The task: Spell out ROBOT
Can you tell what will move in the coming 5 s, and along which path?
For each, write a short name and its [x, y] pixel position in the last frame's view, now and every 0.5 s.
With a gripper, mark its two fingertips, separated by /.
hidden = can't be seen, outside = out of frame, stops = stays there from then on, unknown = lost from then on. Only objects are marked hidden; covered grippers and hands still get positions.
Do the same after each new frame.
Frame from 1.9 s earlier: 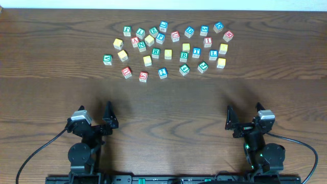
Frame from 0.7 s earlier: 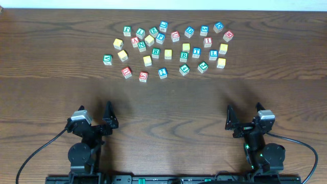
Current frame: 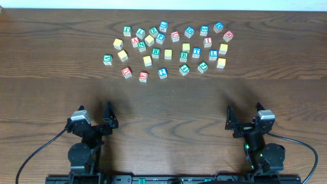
robot's left gripper: [83, 107]/[108, 103] [88, 97]/[109, 99] [82, 92]/[106, 91] [87, 91]/[111, 85] [89, 88]/[113, 81] [91, 91]/[115, 84] [92, 93]/[116, 86] [84, 84]/[108, 76] [95, 71]/[116, 64] [86, 93]/[107, 80] [85, 104]/[104, 89]
robot's right gripper: [230, 105]/[256, 103] [230, 105]/[256, 103] [230, 105]/[256, 103] [231, 104]/[257, 102] [230, 108]/[251, 96] [246, 88]/[277, 86] [242, 74]/[273, 75] [245, 65]/[273, 68] [237, 51]/[260, 53] [209, 35]/[232, 35] [157, 37]/[180, 31]

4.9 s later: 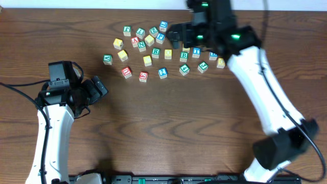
robot's left gripper: [85, 103]/[104, 88] [86, 110]/[105, 94] [86, 111]/[106, 95] stops
robot's right gripper: [166, 34]/[190, 29] [144, 31]/[165, 26] [143, 43]/[160, 42] [143, 49]/[159, 49] [145, 50]/[159, 52] [148, 48]/[162, 50] [149, 48]/[161, 50] [151, 49]/[160, 51] [153, 49]/[159, 50] [154, 51]/[160, 51] [161, 41]/[166, 41]

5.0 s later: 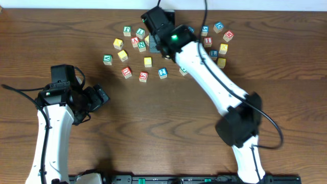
green R block: hidden [161, 90] hidden hidden hidden [157, 103] stops
robot's right gripper: [161, 41]/[166, 41] [165, 75]/[170, 74] [155, 95]/[160, 95] [159, 96]/[164, 97] [156, 96]/[165, 97] [154, 96]/[160, 96] [154, 96]/[160, 96] [153, 97]/[162, 97] [148, 82]/[164, 82] [154, 41]/[172, 42] [148, 40]/[169, 41]

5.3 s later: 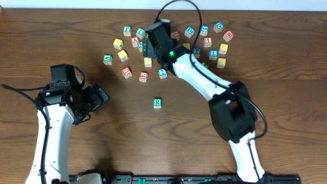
robot's right gripper: [147, 43]/[166, 43] [152, 48]/[169, 48] [157, 49]/[174, 50] [150, 50]/[169, 49] [151, 50]/[171, 51] [158, 48]/[177, 50] [161, 48]/[177, 50] [163, 54]/[176, 55] [169, 51]/[178, 51] stops

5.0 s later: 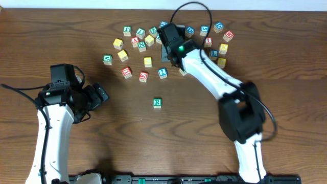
robot's right gripper: [171, 51]/[177, 51] [168, 83]/[174, 82] [166, 99]/[171, 100] [167, 98]/[174, 99] [168, 98]/[173, 99] [166, 99]/[173, 99] [166, 98]/[172, 99] [163, 98]/[174, 98] [164, 92]/[176, 92] [173, 59]/[188, 60] [185, 40]/[208, 45]

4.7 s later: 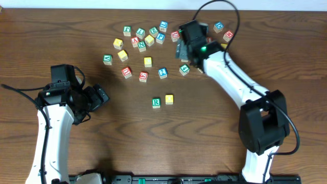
robot's right gripper: [183, 47]/[203, 50] [179, 39]/[202, 44] [172, 40]/[195, 44] [174, 43]/[194, 45] [174, 50]/[190, 52] [175, 55]/[190, 57] [179, 54]/[189, 55] [180, 54]/[188, 54] [181, 53]/[187, 54] [181, 55]/[187, 55] [183, 48]/[188, 49]

